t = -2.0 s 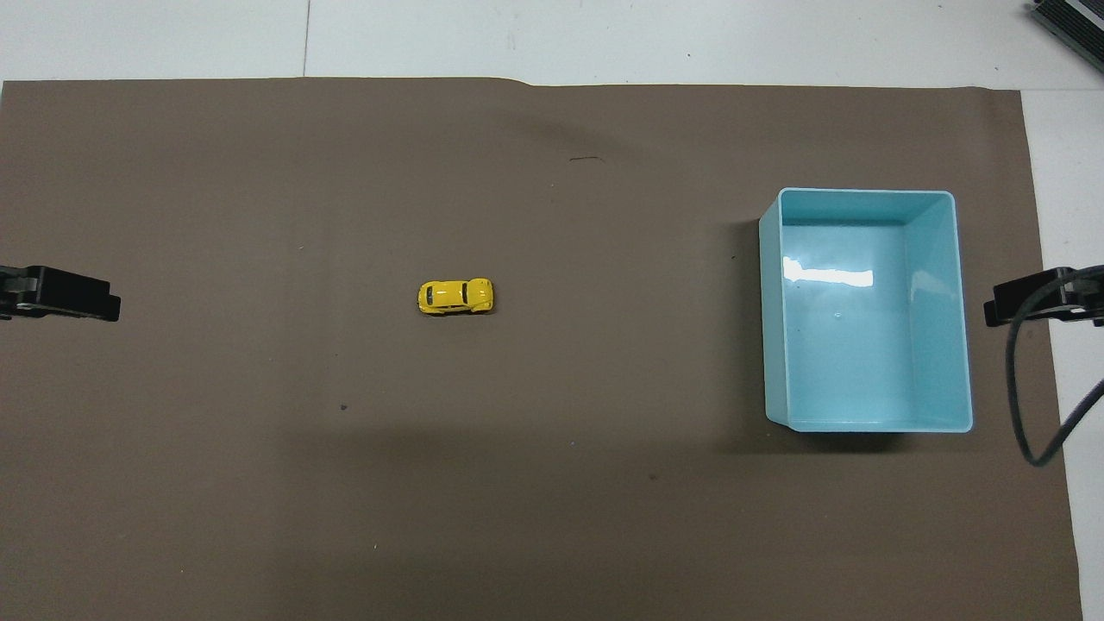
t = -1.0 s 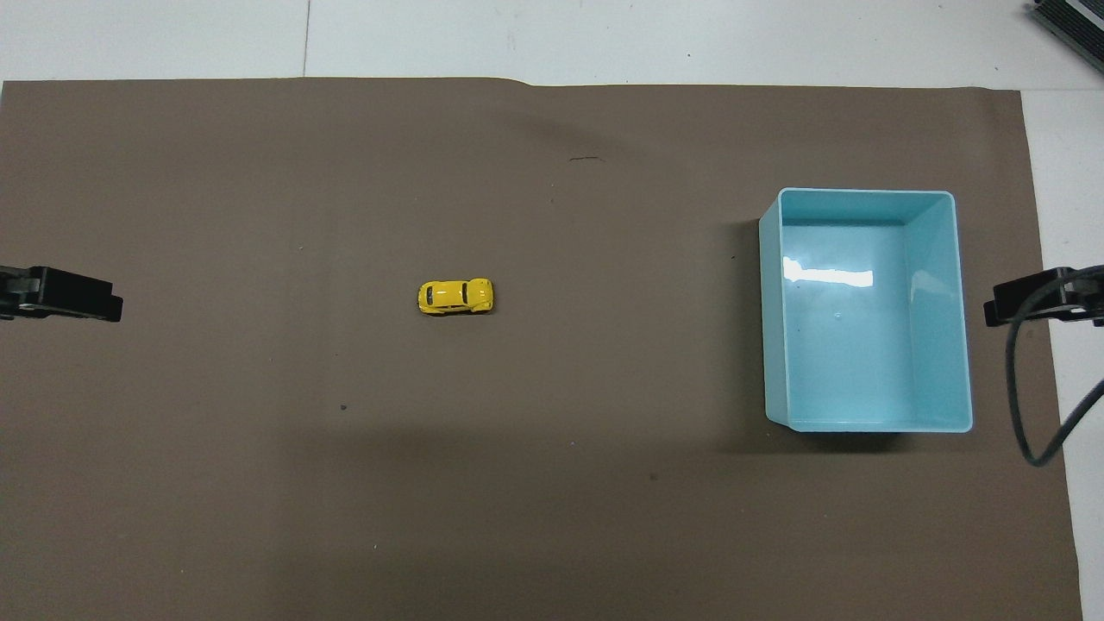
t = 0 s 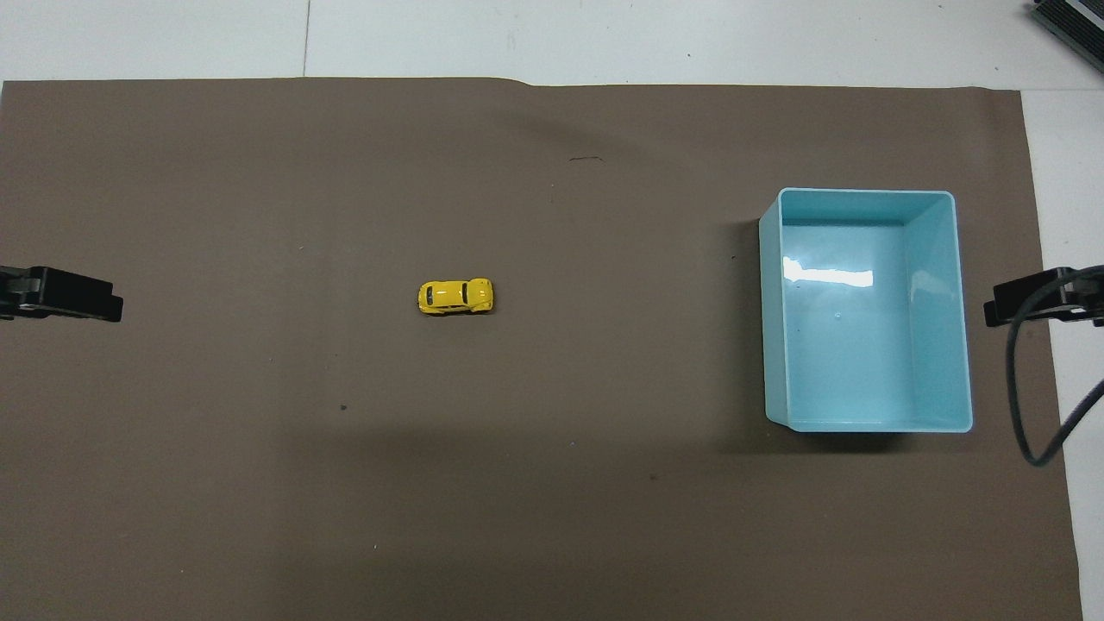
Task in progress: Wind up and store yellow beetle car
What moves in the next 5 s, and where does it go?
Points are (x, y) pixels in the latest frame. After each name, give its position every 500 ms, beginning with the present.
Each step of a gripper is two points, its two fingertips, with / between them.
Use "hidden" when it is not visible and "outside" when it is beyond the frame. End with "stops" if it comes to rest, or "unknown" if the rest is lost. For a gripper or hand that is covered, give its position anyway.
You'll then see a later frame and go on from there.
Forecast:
robot's left gripper: (109, 308)/(7, 308) (108, 308)/(7, 308) (109, 306)/(7, 310) (110, 302)/(8, 318) (108, 298)/(7, 329) (105, 299)/(9, 350) (105, 296)/(21, 366) (129, 298)/(68, 383) (201, 282)/(170, 368) (269, 261)/(258, 341) (330, 256)/(327, 330)

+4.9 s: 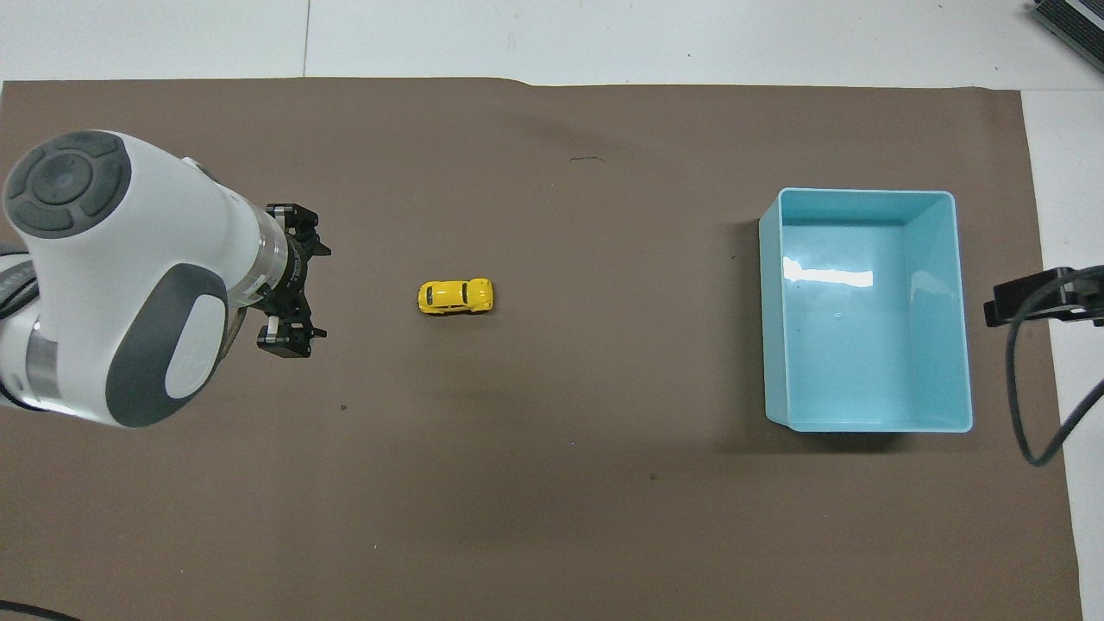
yellow beetle toy car: (455, 297) (455, 297) (455, 297) (455, 297) (455, 297) (458, 299) (442, 298) (413, 295) (385, 294) (355, 291) (358, 287)
robot's left gripper: (320, 254)/(316, 328) (408, 264)/(411, 330) (422, 254)/(435, 315) (438, 269)/(451, 326) (443, 275)/(454, 322) (449, 286)/(453, 313) (438, 283)/(441, 311) (393, 279)/(396, 306) (364, 277)/(365, 304) (329, 274)/(331, 301) (324, 265)/(326, 303)

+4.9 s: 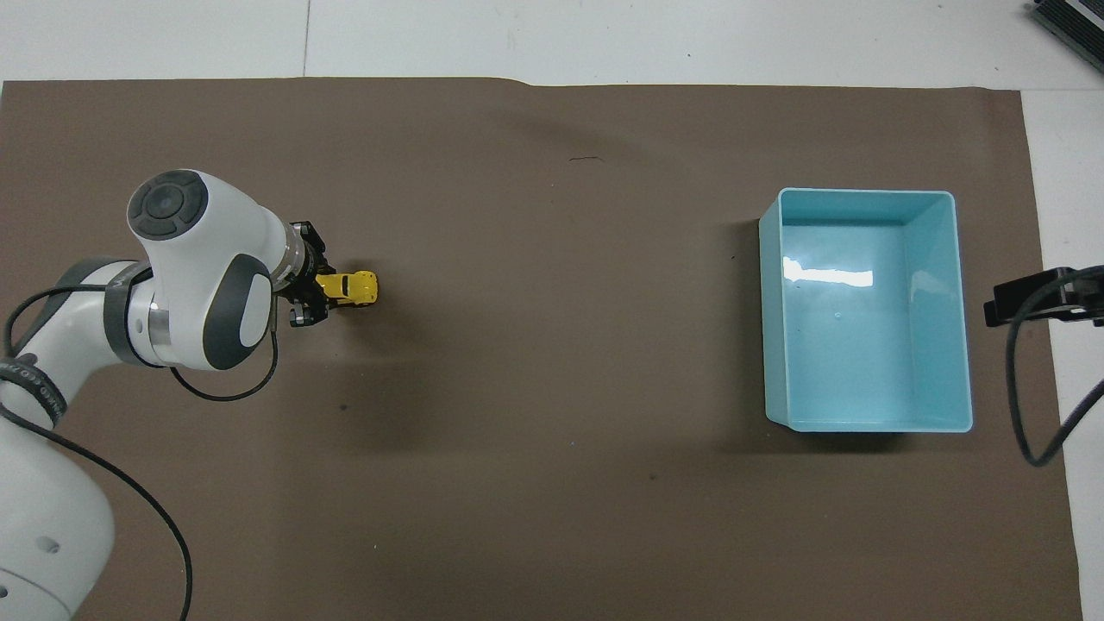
yellow beetle toy car: (340, 288) (433, 284) (635, 270) (714, 263) (717, 263) stops
robot's left gripper: (327, 271)/(328, 301) (314, 246)/(318, 305) (312, 240)/(317, 300) (315, 216)/(321, 280) (280, 179)/(289, 257) (205, 163)/(220, 251) (112, 176)/(89, 271) (89, 182)/(35, 269) (101, 209)/(14, 264) (110, 241)/(12, 273) (129, 291)/(30, 299)
robot's right gripper: (1096, 314)/(995, 314) (1096, 314)/(995, 314) (1096, 314)/(995, 314) (1096, 314)/(995, 314) (1096, 314)/(995, 314) (1096, 314)/(995, 314) (1096, 314)/(995, 314) (1096, 314)/(995, 314) (1096, 314)/(995, 314) (1096, 326)/(996, 326) (1101, 341)/(1001, 340)

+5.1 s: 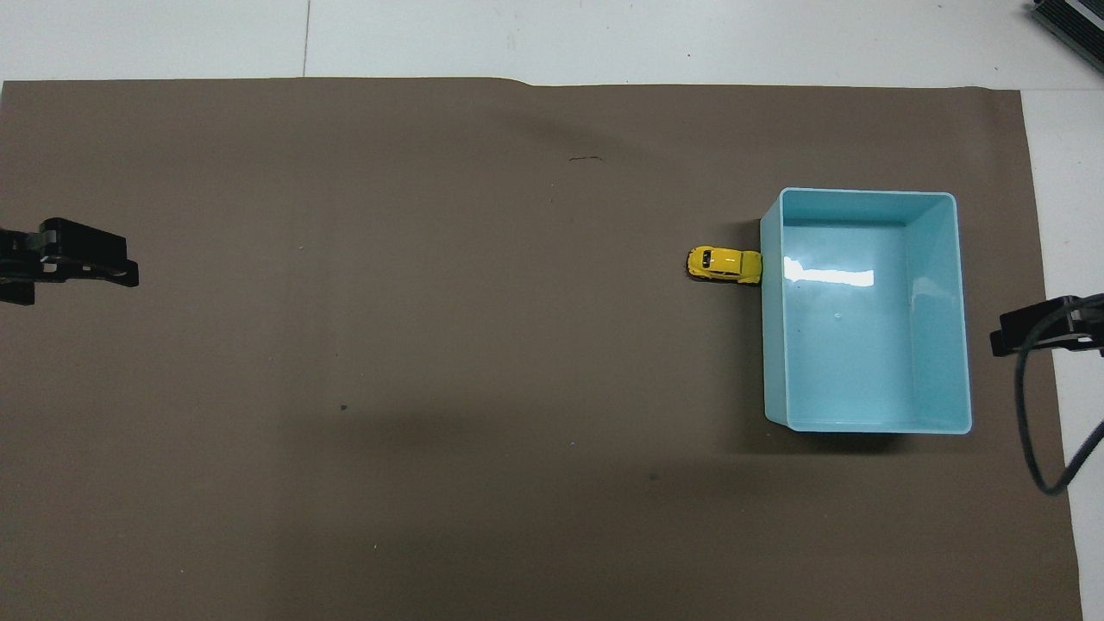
robot's right gripper: (1100, 335)/(1000, 334) (1093, 330)/(993, 326) (1071, 339)/(974, 314) (1010, 344)/(926, 289) (938, 328)/(878, 260) (891, 329)/(851, 254) (822, 315)/(799, 244) (767, 310)/(754, 244) (743, 299)/(736, 237) (731, 292)/(723, 233) (725, 284)/(721, 247)

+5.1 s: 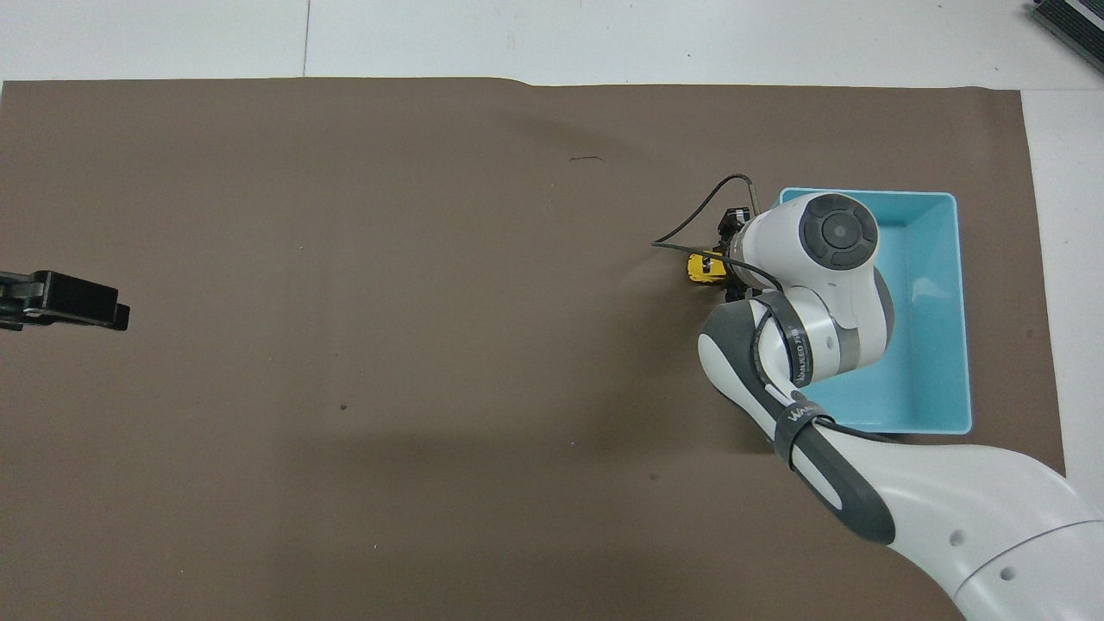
yellow beetle toy car: (724, 267) (714, 264) (717, 257) (732, 260) (750, 267) (783, 274) (847, 280) (922, 272) (970, 267) (992, 276) (963, 285)
robot's right gripper: (724, 279)/(720, 250) (714, 276)/(711, 248) (717, 269)/(712, 239) (742, 277)/(736, 243) (769, 284)/(757, 249) (832, 290)/(808, 252) (861, 287)/(827, 258) (935, 276)/(894, 259) (1008, 270)/(966, 262) (1025, 281)/(982, 276) (990, 292)/(950, 290)

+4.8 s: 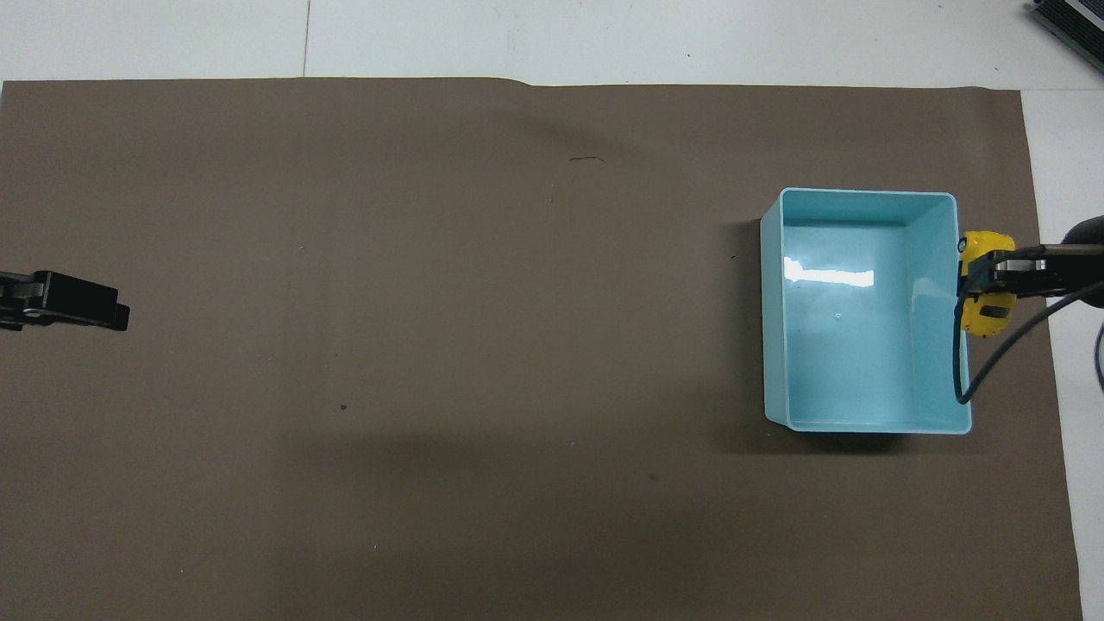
yellow beetle toy car: (987, 283) (938, 288) (904, 295) (880, 305) (861, 319) (852, 328) (836, 333) stops
robot's right gripper: (1013, 287)/(971, 285) (962, 294)/(925, 293) (921, 298)/(888, 297) (894, 307)/(864, 309) (879, 322)/(850, 324) (867, 332)/(839, 335) (867, 327)/(818, 329) (894, 288)/(833, 293) (947, 259)/(878, 268) (994, 268)/(917, 271) (1028, 276)/(945, 278)

